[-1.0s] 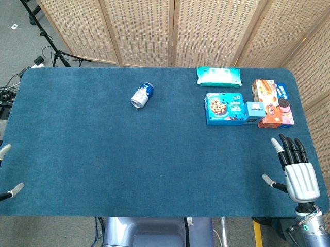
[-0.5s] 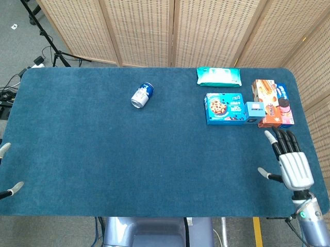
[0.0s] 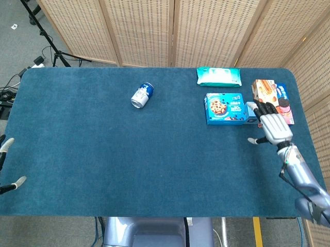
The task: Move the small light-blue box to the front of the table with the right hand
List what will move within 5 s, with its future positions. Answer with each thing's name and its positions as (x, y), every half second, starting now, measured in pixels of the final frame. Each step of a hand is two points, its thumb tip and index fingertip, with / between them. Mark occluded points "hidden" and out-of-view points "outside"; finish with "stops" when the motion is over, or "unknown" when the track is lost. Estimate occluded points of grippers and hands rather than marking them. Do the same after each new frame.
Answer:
small light-blue box: (255, 113) (255, 113) (252, 116) (247, 112) (243, 143) (246, 179) (230, 170) (231, 168) (231, 168) (228, 168) (224, 179)
left robot hand: (25, 178)/(13, 139) (29, 173)/(19, 135) (26, 169)/(13, 132) (28, 172)/(17, 134) (31, 177)/(22, 139) stops
right robot hand: (249, 139)/(247, 103) (251, 120)/(258, 93) (246, 124)/(250, 100) (244, 121)/(246, 97) (242, 154)/(239, 128) (245, 188)/(236, 163) (235, 184)/(222, 151) (236, 181)/(223, 147) (236, 183)/(225, 150) (232, 181)/(226, 153) (229, 188)/(221, 162)

